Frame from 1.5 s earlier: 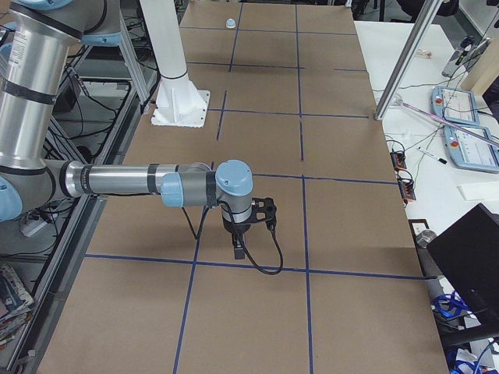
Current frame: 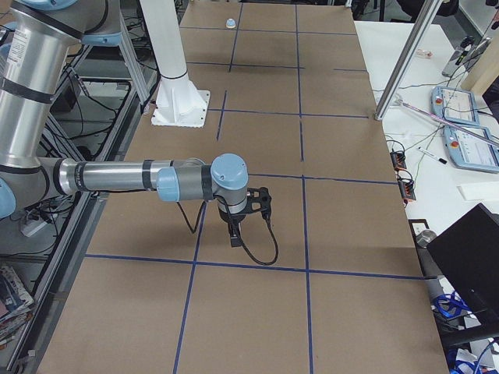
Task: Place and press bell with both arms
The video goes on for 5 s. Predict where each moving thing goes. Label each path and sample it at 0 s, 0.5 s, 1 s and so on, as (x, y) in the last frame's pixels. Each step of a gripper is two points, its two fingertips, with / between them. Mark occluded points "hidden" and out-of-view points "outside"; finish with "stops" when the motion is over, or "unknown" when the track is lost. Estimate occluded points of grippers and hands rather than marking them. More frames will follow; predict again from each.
small blue and white bell: (231, 23) (231, 23) (231, 23) (231, 23) (231, 23) (231, 23) (231, 23) (231, 23) (231, 23) (238, 31) (248, 43)
robot's left gripper: outside outside outside/(254, 2) (254, 8)/(252, 14) (242, 16)/(242, 22) (234, 18)/(233, 24) (231, 20)/(230, 26) (230, 21)/(228, 27) (231, 23)/(229, 29) (231, 26)/(230, 30) (240, 32)/(240, 34)

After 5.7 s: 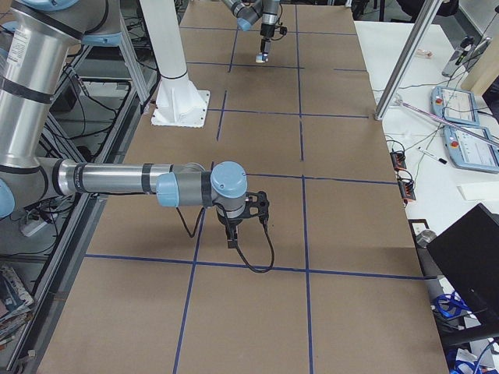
small blue and white bell: (261, 58) (267, 79) (272, 100) (275, 110) (277, 111) (278, 112) hidden hidden (278, 112) stops
robot's left gripper: (260, 62)/(262, 63) (265, 87)/(268, 92) (271, 106)/(275, 113) (275, 109)/(280, 116) (276, 108)/(281, 116) (275, 104)/(282, 114) (269, 84)/(276, 92) (265, 69)/(271, 76) (257, 53)/(261, 60) (255, 45)/(258, 52) (255, 45)/(258, 52)
robot's right gripper: (231, 216)/(233, 242) (230, 217)/(232, 243) (230, 217)/(232, 243) (231, 215)/(233, 241) (231, 214)/(233, 240) (232, 212)/(234, 238) (248, 197)/(252, 222) (269, 147)/(272, 169) (265, 105)/(265, 122) (272, 93)/(270, 102) (274, 102)/(274, 102)

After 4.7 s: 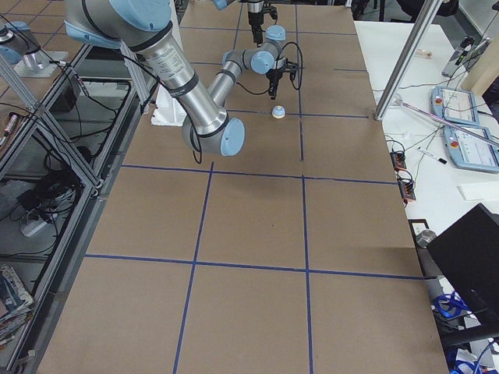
robot's left gripper: (255, 45)/(258, 52) (255, 45)/(258, 52) (255, 45)/(258, 52) (255, 45)/(258, 52) (255, 45)/(258, 52) (254, 45)/(258, 52) (255, 45)/(258, 52) (255, 45)/(258, 52) (255, 39)/(254, 48) (261, 20)/(257, 28) outside/(259, 1)
robot's right gripper: (274, 97)/(272, 100) (274, 103)/(274, 103) (275, 104)/(275, 104) (277, 103)/(277, 103) (277, 108)/(277, 108) (277, 108)/(277, 108) (275, 103)/(275, 103) (271, 120)/(270, 123) (269, 150)/(269, 164) (256, 187)/(261, 210) (241, 213)/(248, 239)

